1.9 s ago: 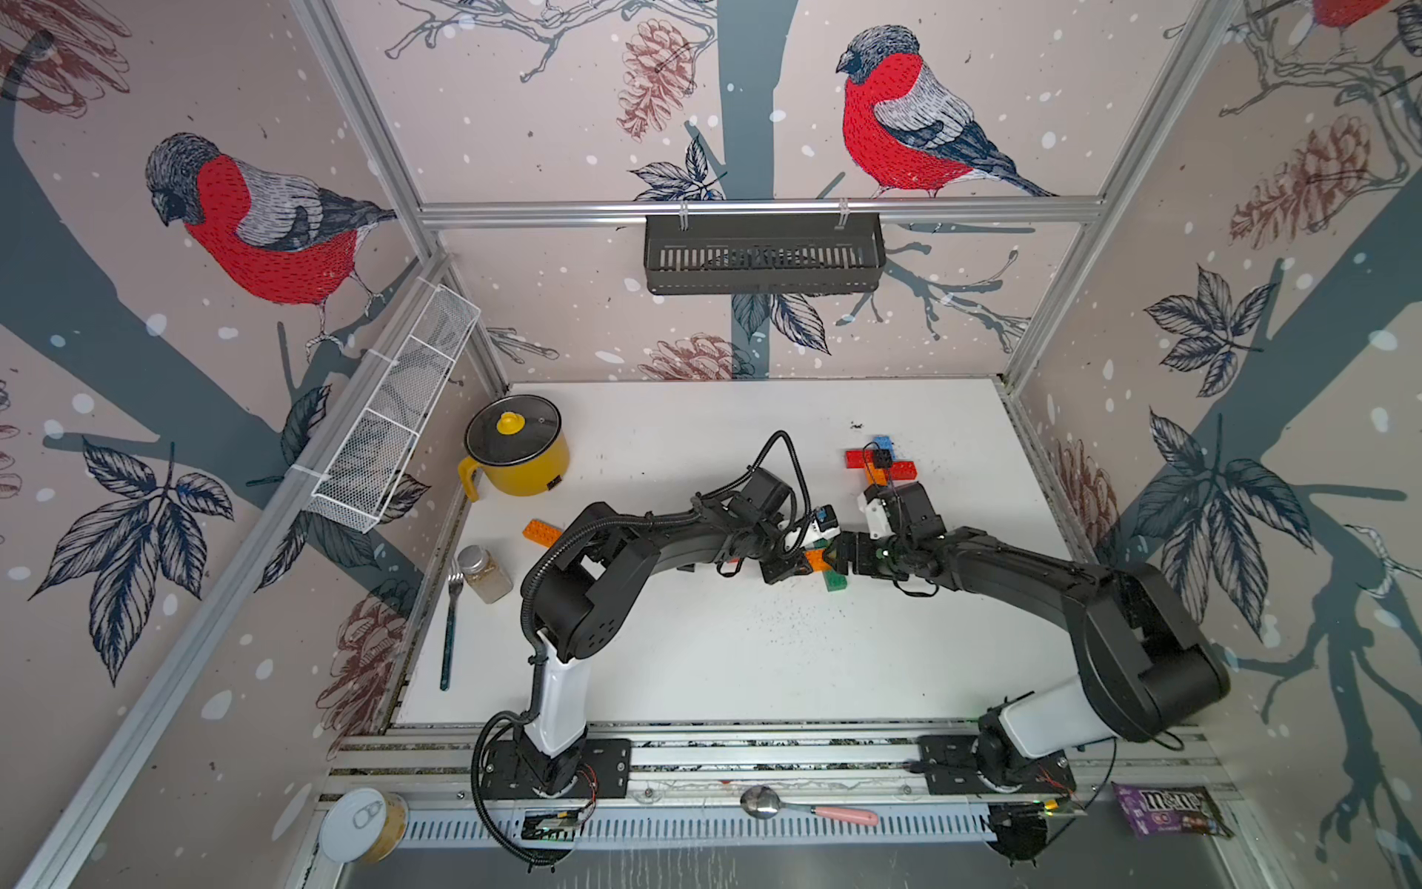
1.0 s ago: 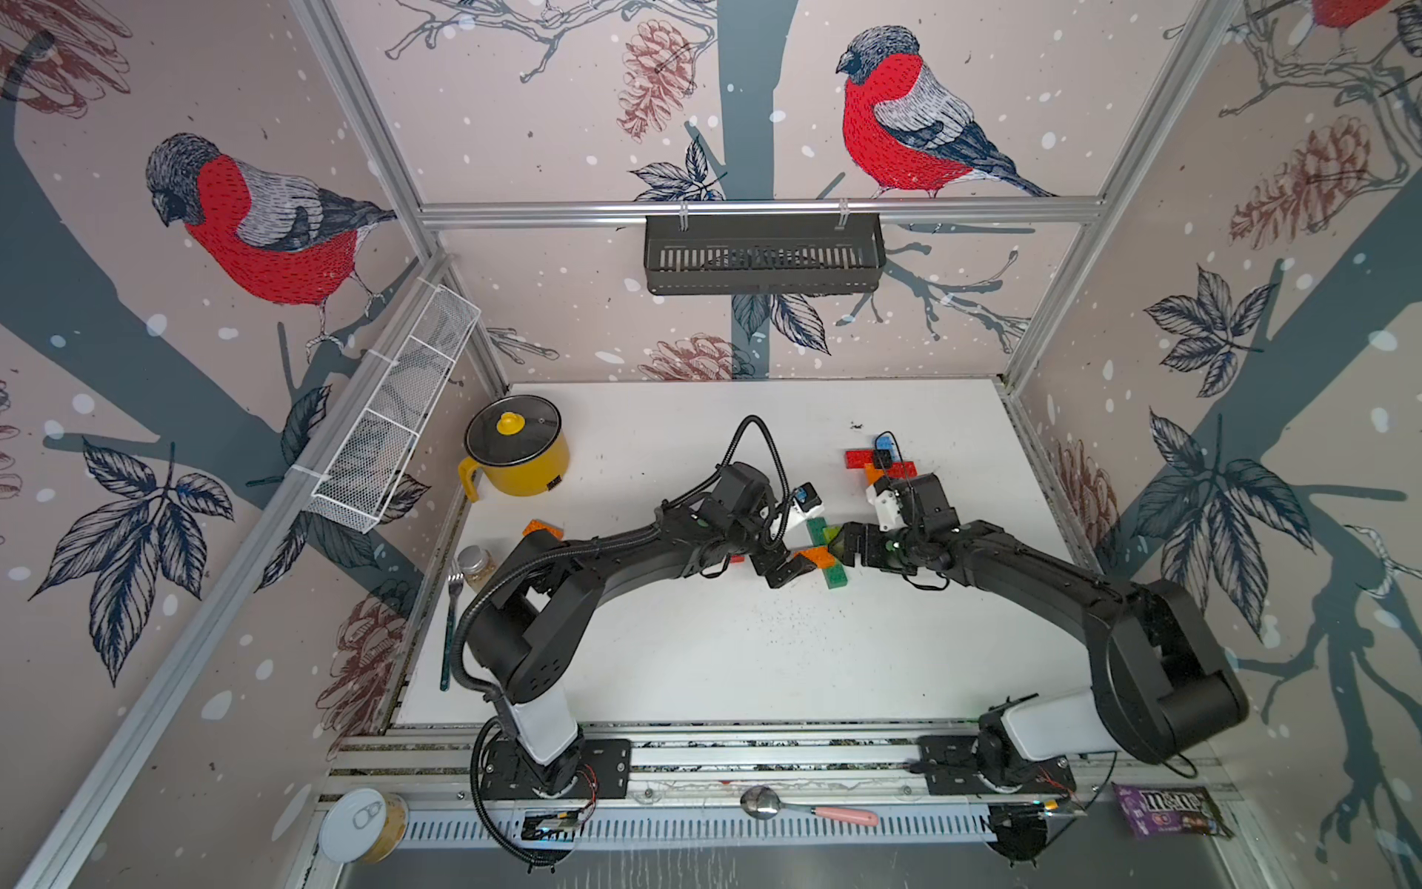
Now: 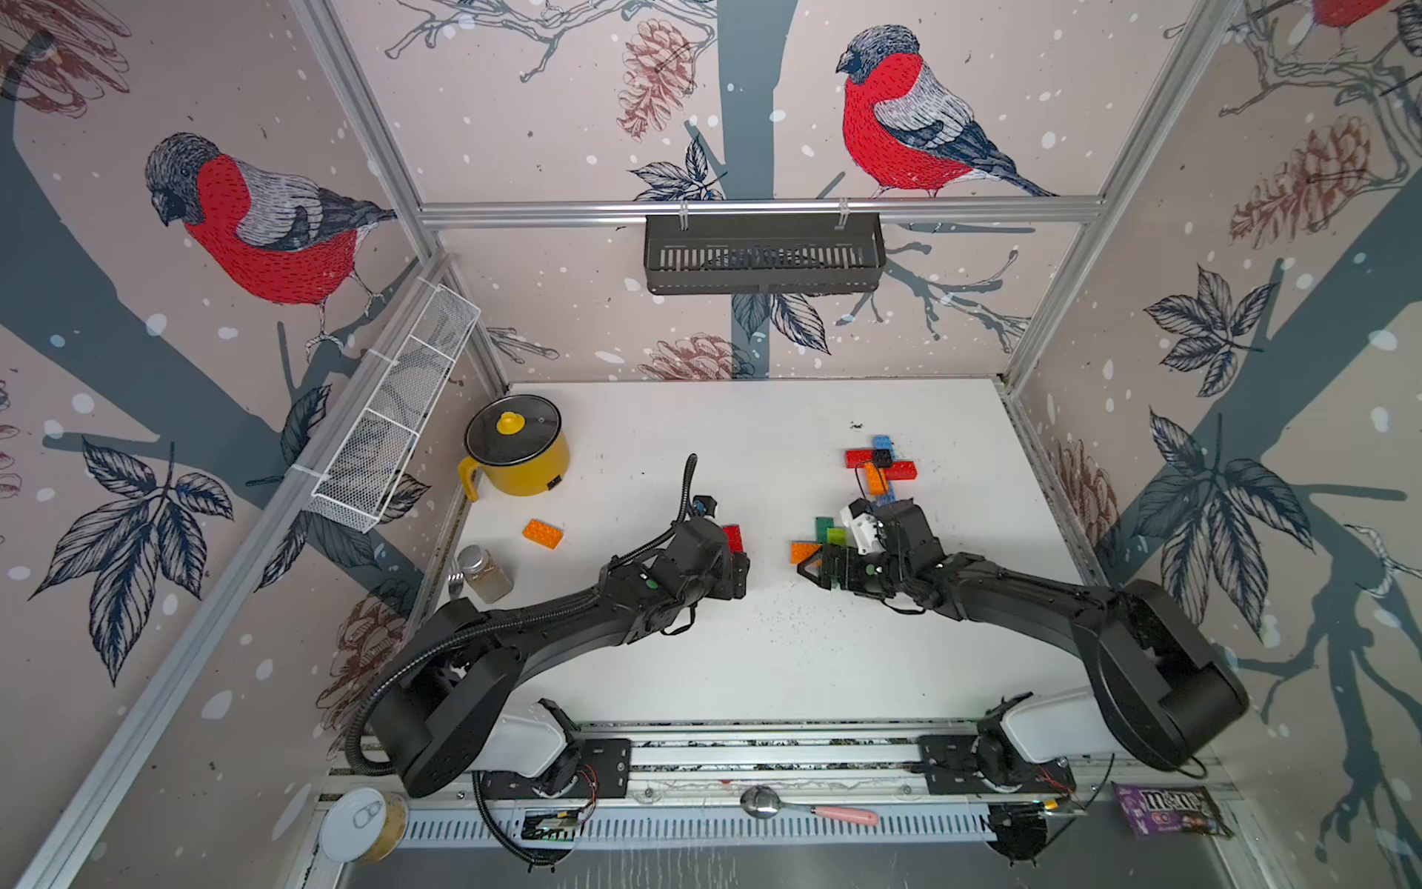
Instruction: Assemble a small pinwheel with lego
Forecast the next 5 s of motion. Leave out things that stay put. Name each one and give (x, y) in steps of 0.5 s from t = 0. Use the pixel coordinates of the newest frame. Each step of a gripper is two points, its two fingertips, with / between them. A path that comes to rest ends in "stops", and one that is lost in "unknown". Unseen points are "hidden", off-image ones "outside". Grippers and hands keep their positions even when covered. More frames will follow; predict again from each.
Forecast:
red lego brick: (735, 545) hidden hidden hidden hidden hidden (740, 555) (747, 569) (798, 569) (802, 558) hidden
robot's left gripper: (706, 559)/(748, 563) (713, 558)/(753, 560) (718, 557)/(749, 555) (719, 557)/(743, 553) (720, 559)/(739, 556) (721, 560)/(739, 559) (720, 567)/(738, 570) (731, 580)/(748, 587) (779, 579)/(796, 588) (782, 572)/(799, 578) (785, 573)/(803, 579)
robot's right gripper: (799, 569)/(836, 578) (830, 541)/(866, 554) (831, 546)/(867, 557) (829, 550)/(865, 561) (827, 555)/(862, 566) (820, 561)/(857, 572) (797, 566)/(832, 575) (798, 543)/(832, 555) (822, 540)/(858, 553) (810, 545)/(847, 555) (809, 551)/(847, 560)

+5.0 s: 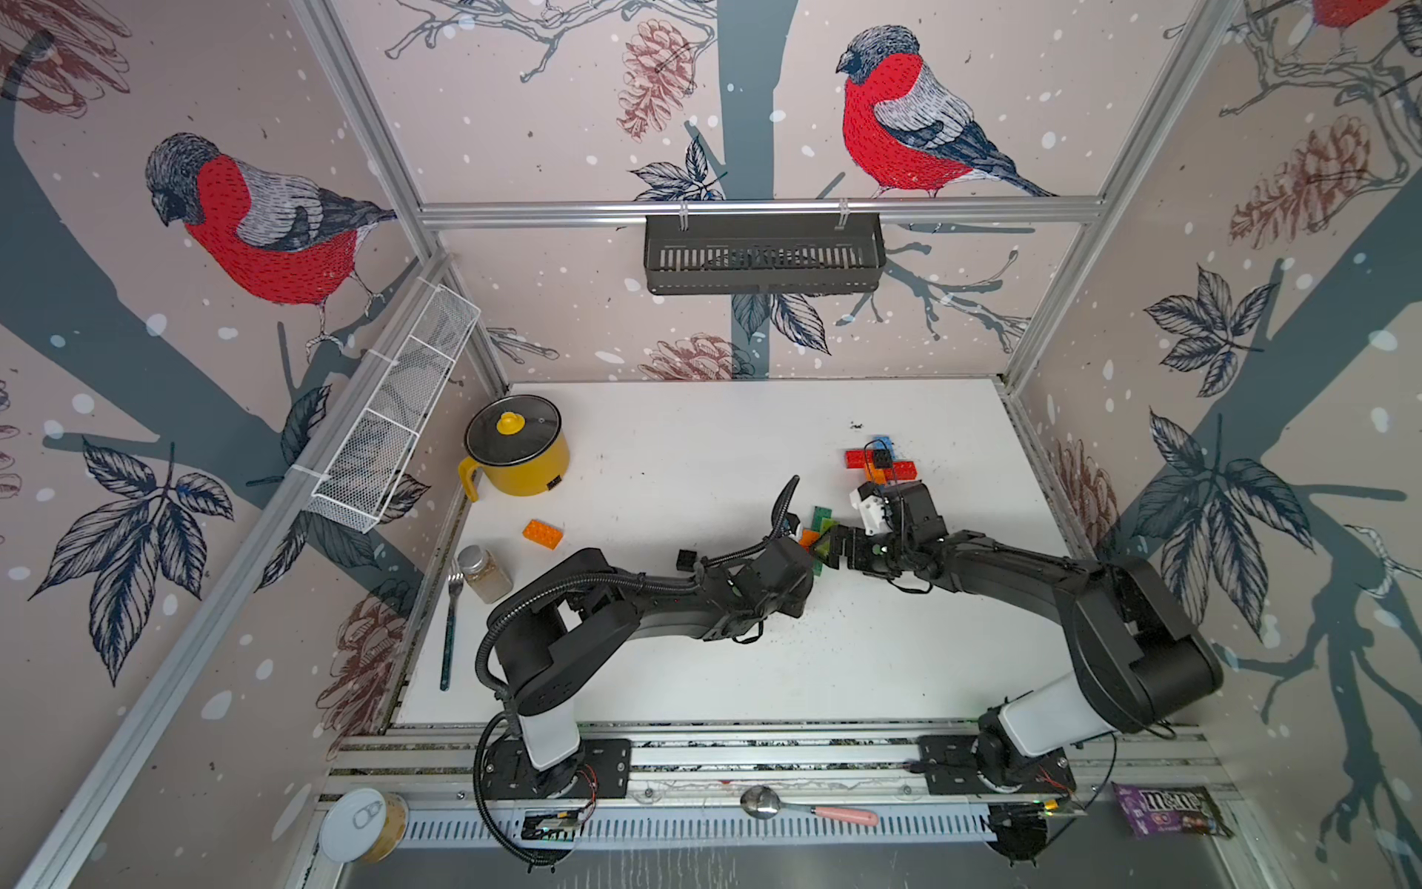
robot's left gripper: (785, 573)/(803, 578) (790, 571)/(808, 576) (787, 568)/(805, 574) (790, 567)/(808, 574) (791, 565)/(808, 572) (790, 561)/(807, 568) (790, 559)/(807, 566) (768, 546)/(809, 562) (693, 537)/(748, 538) (586, 563)/(637, 536) (552, 565)/(586, 531)

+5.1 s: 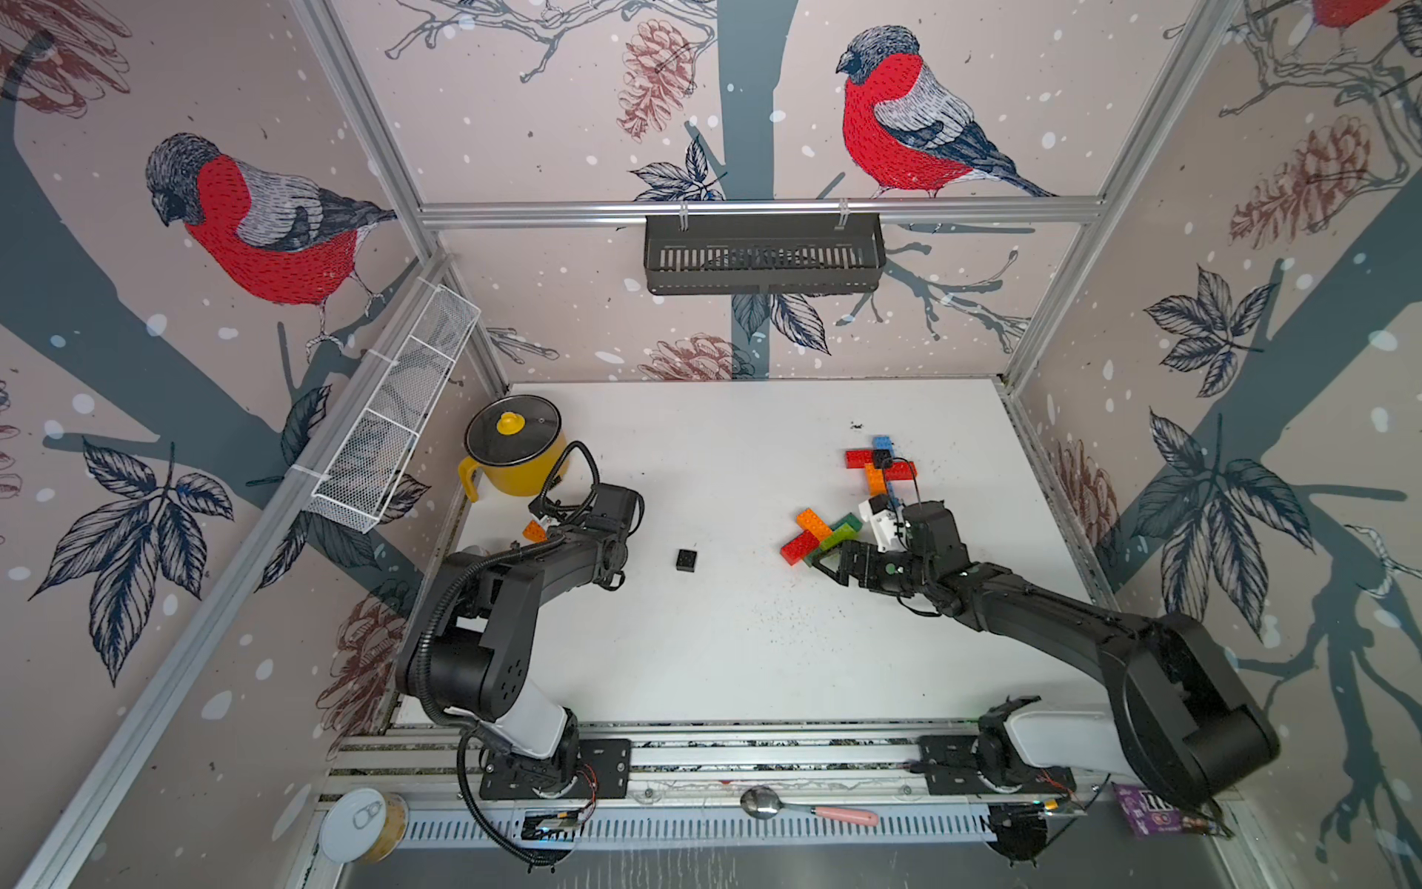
orange lego brick: (542, 533) hidden hidden hidden hidden hidden (747, 567) (764, 609) stops
robot's left gripper: (552, 564)/(585, 530) (550, 560)/(574, 528) (550, 550)/(572, 522) (549, 545)/(565, 527) (550, 544)/(561, 530) (576, 548)/(589, 535) (714, 567)/(733, 569) (749, 624)/(764, 635) stops
robot's right gripper: (814, 561)/(847, 569) (814, 560)/(846, 569) (816, 557)/(847, 567) (817, 560)/(848, 571) (817, 558)/(848, 569) (831, 539)/(861, 551) (841, 533)/(872, 549) stops

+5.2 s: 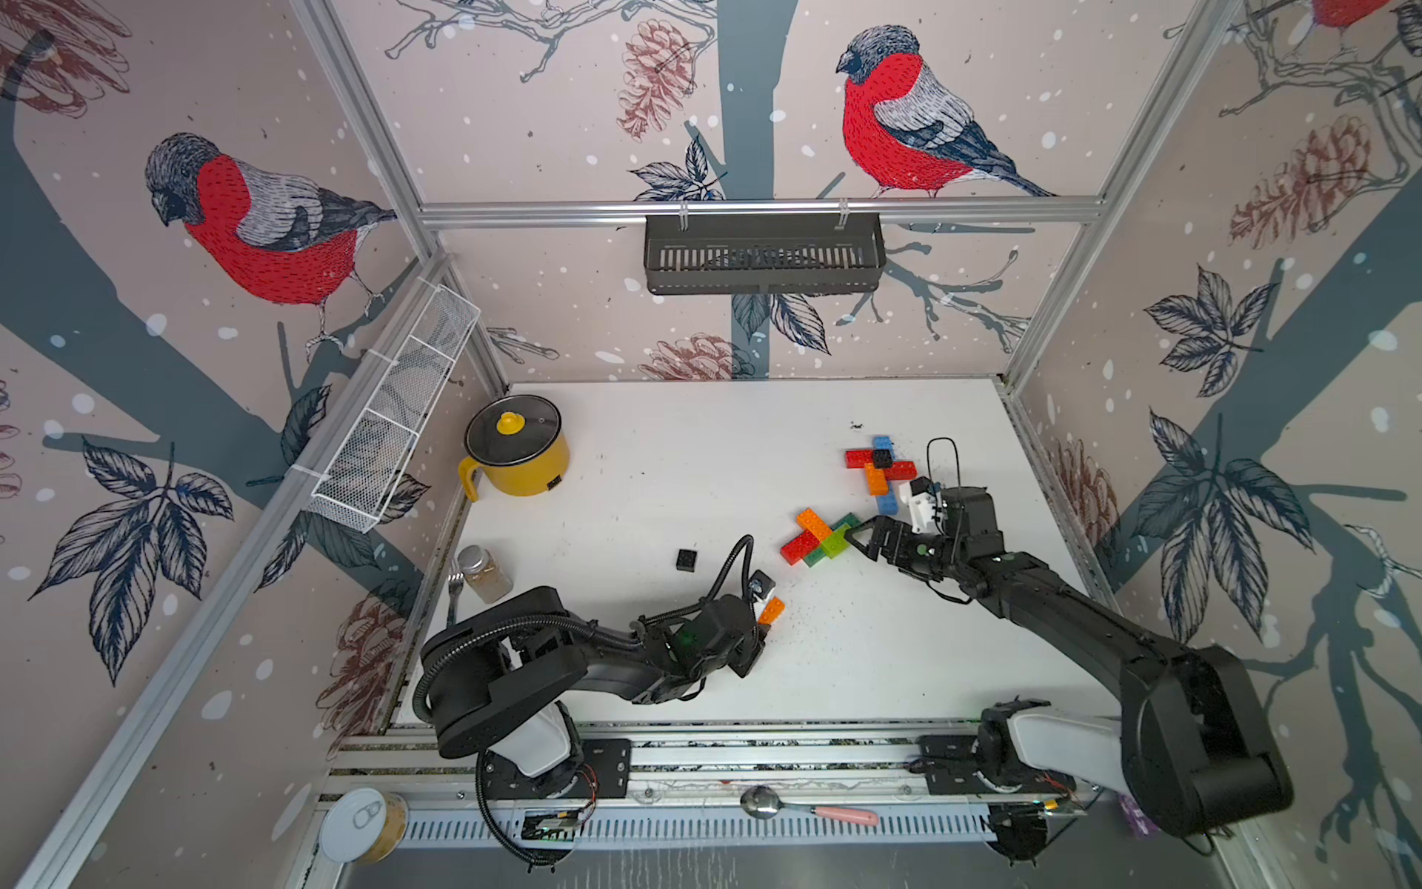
orange lego brick: (769, 616) (766, 614) (760, 612) (756, 609) (763, 590) (773, 567) hidden hidden hidden hidden hidden
robot's left gripper: (753, 616)/(769, 631) (756, 619)/(770, 632) (751, 612)/(766, 624) (748, 614)/(763, 626) (746, 594)/(763, 604) (762, 568)/(778, 577) (774, 558)/(790, 567) (775, 554)/(791, 562) (780, 551)/(796, 560) (788, 549)/(803, 560) (792, 550)/(807, 561)
robot's right gripper: (846, 534)/(881, 551) (828, 510)/(863, 524) (805, 495)/(844, 504) (802, 511)/(842, 518) (807, 534)/(846, 546) (801, 525)/(839, 531) (792, 534)/(829, 539) (788, 543)/(825, 547) (793, 542)/(827, 545) (800, 542)/(838, 546) (807, 538)/(844, 543)

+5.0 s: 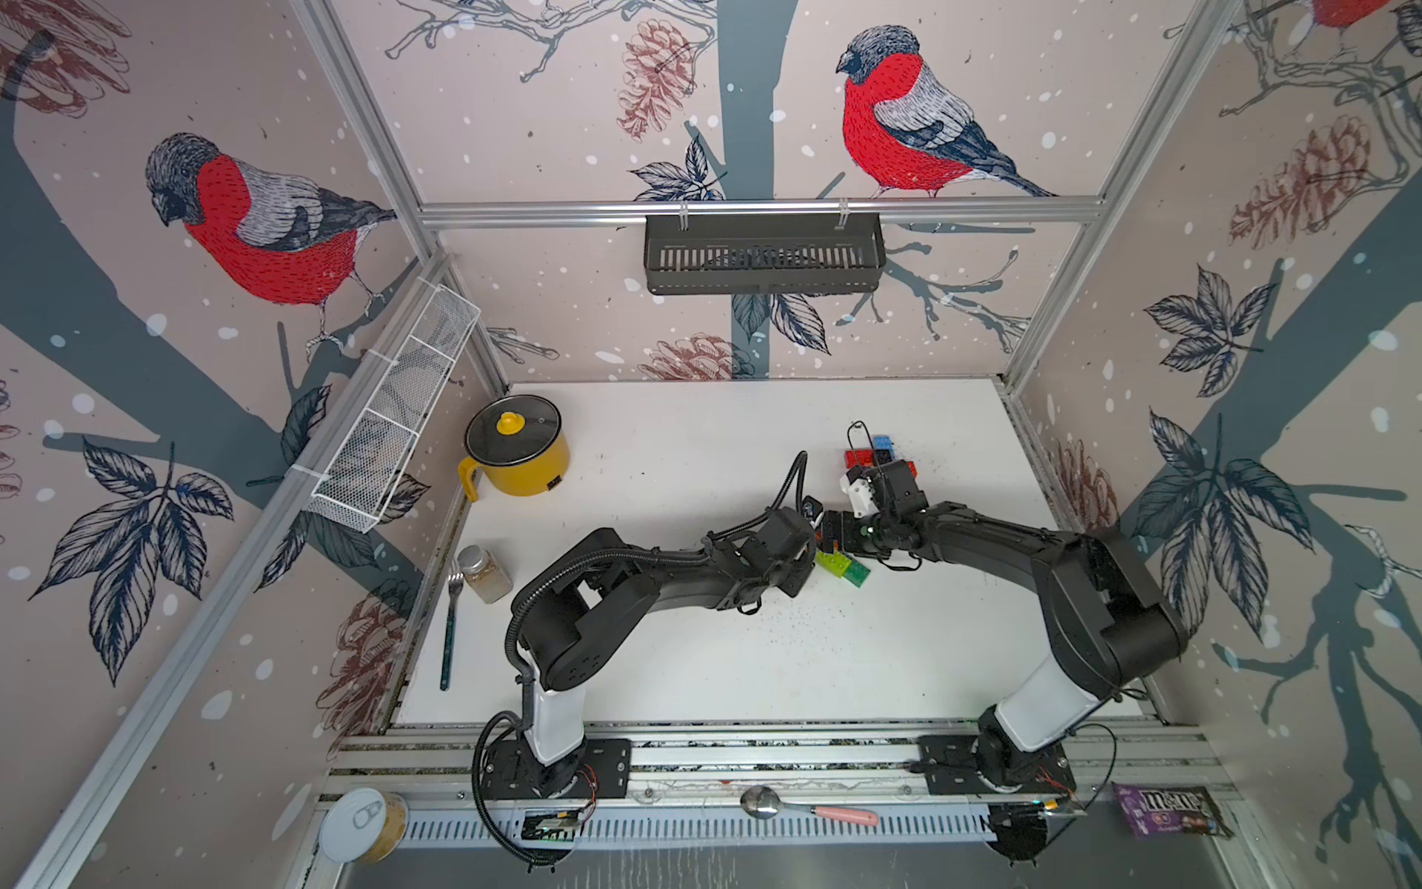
robot's left gripper: (792, 550)/(807, 561) (793, 551)/(808, 562) (793, 549)/(808, 560) (790, 546)/(813, 565) (714, 539)/(766, 560) (647, 544)/(692, 535) (673, 559)/(712, 551) (697, 568)/(735, 564) (665, 583)/(706, 570) (622, 598)/(663, 572) (621, 606)/(663, 579)
robot's right gripper: (807, 538)/(844, 543) (811, 539)/(847, 543) (813, 539)/(846, 544) (813, 530)/(851, 538) (828, 515)/(870, 524) (819, 527)/(860, 532) (819, 523)/(861, 527) (801, 524)/(845, 526) (729, 541)/(771, 532) (690, 562)/(727, 551) (686, 565)/(719, 554)

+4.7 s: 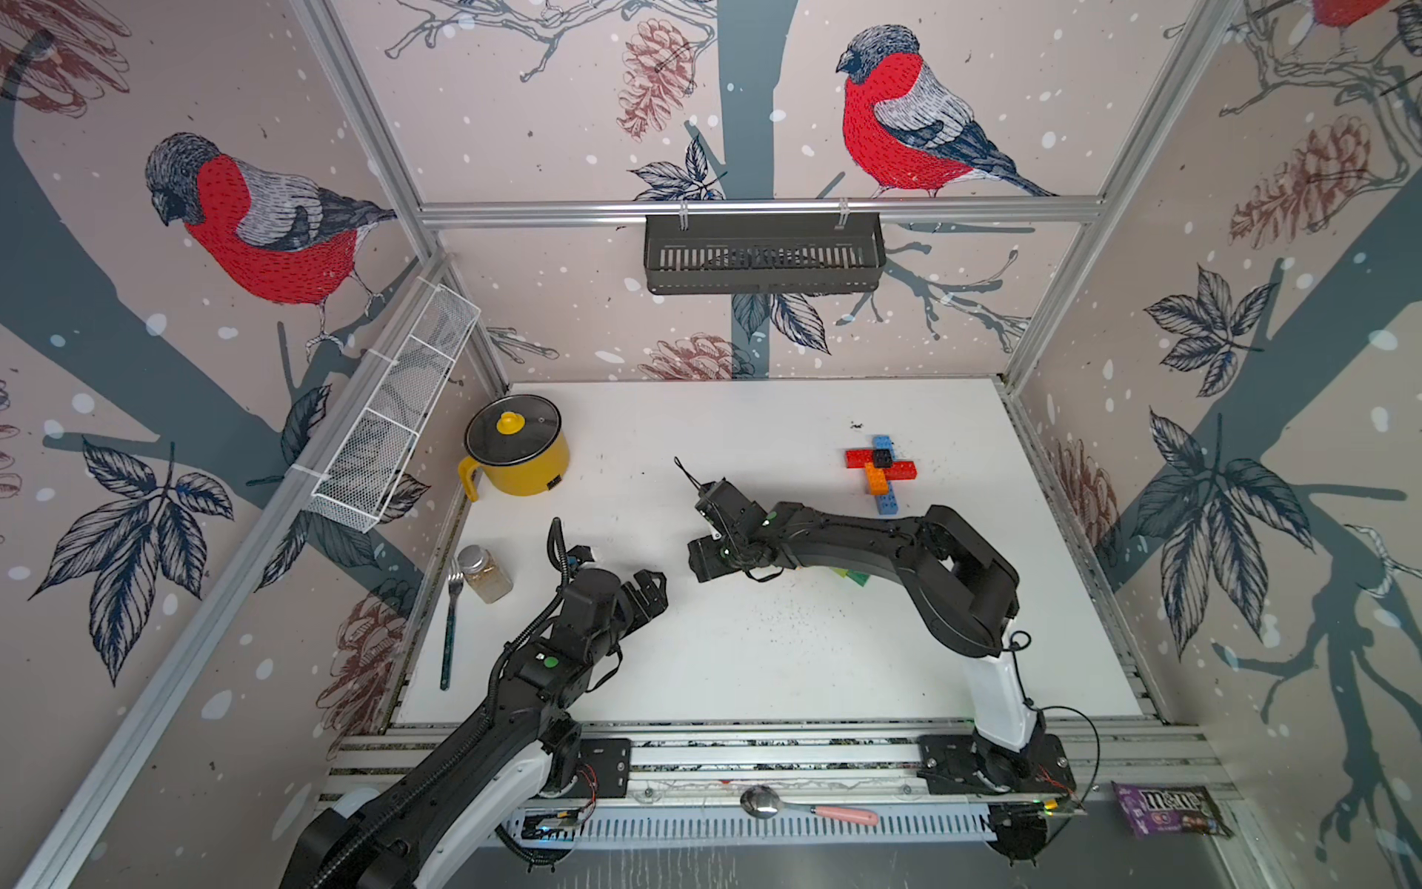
robot's left gripper: (621, 604)/(663, 577) (621, 607)/(662, 580) (621, 610)/(663, 584) (621, 611)/(663, 585) (621, 610)/(663, 584) (620, 609)/(662, 583) (637, 587)/(674, 569) (688, 571)/(722, 579) stops
robot's right gripper: (690, 565)/(725, 554) (687, 565)/(717, 554) (691, 562)/(717, 552) (694, 564)/(717, 554) (695, 562)/(715, 553) (698, 561)/(715, 553) (708, 536)/(725, 530) (803, 510)/(820, 516) (826, 522)/(842, 531) stops

